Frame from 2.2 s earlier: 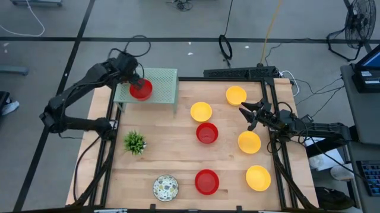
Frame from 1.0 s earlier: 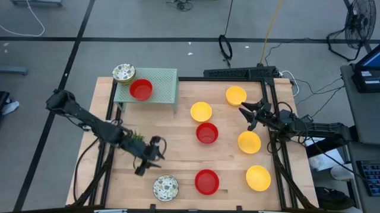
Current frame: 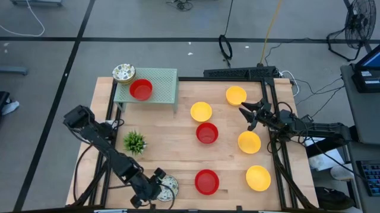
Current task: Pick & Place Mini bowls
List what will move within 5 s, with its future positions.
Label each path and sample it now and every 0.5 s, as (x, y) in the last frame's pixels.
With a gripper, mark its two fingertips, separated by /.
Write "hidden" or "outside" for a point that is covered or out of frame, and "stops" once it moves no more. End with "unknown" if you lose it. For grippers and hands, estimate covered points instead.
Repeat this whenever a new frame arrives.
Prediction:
white patterned bowl: (166, 188) (167, 177) (168, 166) (169, 156) (156, 107) hidden hidden hidden hidden hidden hidden
robot's left gripper: (161, 193)/(156, 199) (159, 183)/(155, 190) (165, 169)/(164, 175) (168, 166)/(168, 167) (164, 121)/(164, 121) (138, 78)/(139, 79) (128, 73)/(128, 73) (127, 79)/(128, 79) (129, 76)/(130, 77) stops

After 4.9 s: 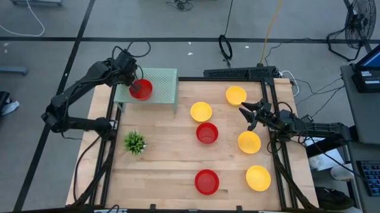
red bowl: (207, 133) (207, 133) (207, 133) (207, 133) (207, 133) (207, 133) (204, 133) (201, 130) (189, 110) (168, 97) (144, 85)
robot's left gripper: (129, 75)/(131, 78) (137, 67)/(142, 72) (157, 86)/(160, 91) (179, 112)/(179, 120) (197, 136)/(195, 143) (201, 139)/(199, 146) (199, 139)/(197, 145) (199, 140)/(199, 140) (195, 126)/(195, 126) (153, 90)/(153, 90) (145, 91)/(145, 91)

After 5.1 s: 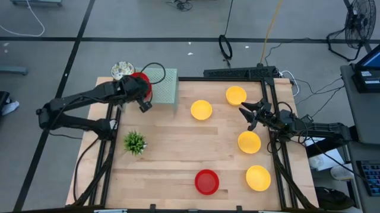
yellow bowl: (201, 110) (201, 110) (201, 110) (201, 110) (201, 110) (201, 110) (201, 110) (201, 110) (199, 111) (199, 114) (193, 102)
robot's left gripper: (146, 92)/(146, 92) (149, 93)/(149, 94) (148, 92)/(150, 95) (145, 85)/(150, 90) (166, 100)/(167, 106) (192, 120)/(191, 127) (199, 119)/(199, 126) (198, 116)/(198, 122) (196, 119)/(195, 125) (198, 125)/(198, 125) (200, 119)/(200, 120)

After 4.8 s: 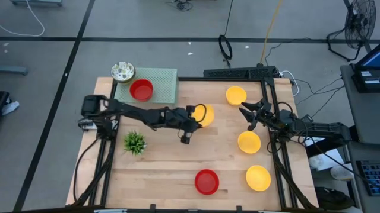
yellow bowl: (202, 115) (179, 82) (166, 75) stops
robot's left gripper: (202, 126)/(202, 126) (183, 93)/(183, 93) (170, 83)/(170, 83) (170, 83)/(170, 83) (167, 79)/(169, 82) (172, 82)/(174, 88) (180, 121)/(179, 127) (167, 129)/(167, 134) (166, 132)/(166, 137) (167, 132)/(167, 137) (171, 124)/(171, 130)
robot's right gripper: (239, 109)/(241, 104) (239, 109)/(241, 104) (239, 109)/(241, 104) (239, 109)/(241, 104) (239, 109)/(241, 104) (239, 109)/(241, 104) (239, 108)/(241, 104) (246, 101)/(247, 97) (247, 104)/(247, 100) (246, 106)/(246, 102) (228, 104)/(230, 99)

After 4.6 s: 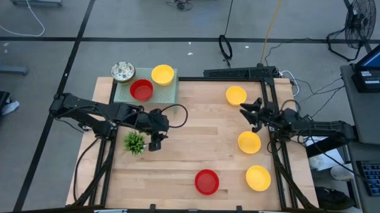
yellow bowl: (236, 96) (236, 96) (236, 96) (233, 99) (224, 106) (215, 114) (199, 125) (189, 133) stops
robot's left gripper: (168, 131)/(168, 137) (171, 124)/(171, 129) (171, 122)/(171, 127) (171, 122)/(171, 127) (170, 122)/(171, 128) (170, 122)/(171, 128) (172, 122)/(172, 127) (169, 123)/(170, 128) (170, 123)/(170, 129) (182, 134)/(181, 142) (187, 141)/(185, 149)
robot's right gripper: (243, 107)/(243, 102) (225, 103)/(228, 99) (223, 97)/(228, 94) (225, 97)/(230, 95) (226, 100)/(229, 97) (215, 112)/(215, 112) (191, 135)/(191, 135) (186, 145)/(186, 144) (188, 144)/(188, 138) (206, 138)/(206, 131) (212, 140)/(211, 133)

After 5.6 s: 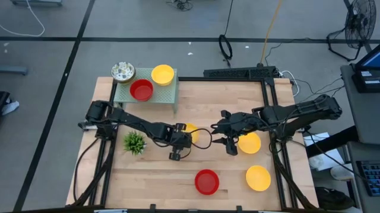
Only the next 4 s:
yellow bowl: (188, 134) (177, 101) (168, 82) (162, 73) stops
robot's left gripper: (185, 143)/(185, 144) (180, 121)/(180, 121) (167, 81)/(167, 81) (166, 79)/(166, 79) (166, 78)/(167, 80) (164, 71)/(169, 78) (172, 88)/(174, 96) (175, 99)/(176, 106) (175, 103)/(177, 111)
robot's right gripper: (213, 140)/(212, 133) (217, 141)/(216, 134) (214, 144)/(214, 137) (215, 145)/(214, 139) (214, 143)/(214, 137) (225, 136)/(227, 130) (238, 146)/(243, 142) (238, 146)/(242, 141) (236, 146)/(236, 145)

